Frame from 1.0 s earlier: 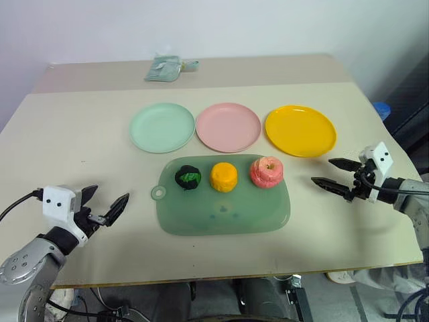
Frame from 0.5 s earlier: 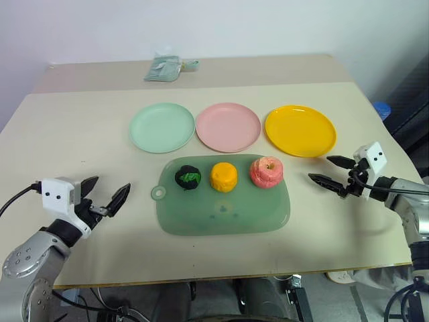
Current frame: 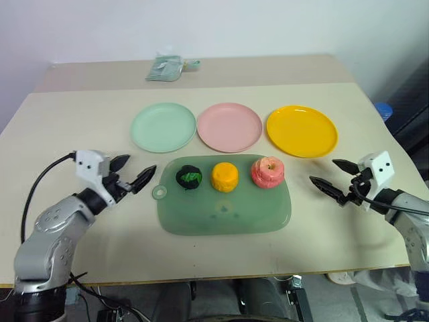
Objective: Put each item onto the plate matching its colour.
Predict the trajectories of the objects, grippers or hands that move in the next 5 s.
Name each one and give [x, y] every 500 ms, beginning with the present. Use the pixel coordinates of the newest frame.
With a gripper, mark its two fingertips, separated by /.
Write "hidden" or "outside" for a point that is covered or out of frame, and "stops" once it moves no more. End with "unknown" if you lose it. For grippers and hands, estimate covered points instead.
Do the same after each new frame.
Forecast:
dark green round vegetable: [188, 177] [188, 177] [186, 168] [158, 118] [174, 110] [169, 110] stops
yellow-orange round fruit: [225, 177] [225, 177] [225, 177] [225, 177] [225, 177] [226, 174] [257, 149] [304, 124] [314, 133] stops
pink apple: [267, 172] [267, 172] [267, 172] [270, 173] [270, 173] [272, 171] [276, 170] [275, 169] [275, 167] [259, 142] [235, 105]
left gripper: [130, 156]/[156, 165] [178, 162]/[197, 184] [178, 161]/[194, 176] [154, 113]/[171, 125] [149, 156]/[171, 174] [165, 180]/[183, 205] [172, 180]/[191, 207] [183, 180]/[201, 208] [184, 179]/[202, 207] [178, 179]/[197, 204] [167, 178]/[190, 201]
right gripper: [332, 160]/[309, 177] [312, 180]/[296, 202] [301, 182]/[286, 207] [294, 165]/[277, 191] [245, 153]/[229, 180] [237, 160]/[221, 182] [263, 140]/[249, 154] [299, 122]/[286, 135] [290, 152]/[274, 170] [274, 137]/[256, 155] [253, 105]/[233, 124]

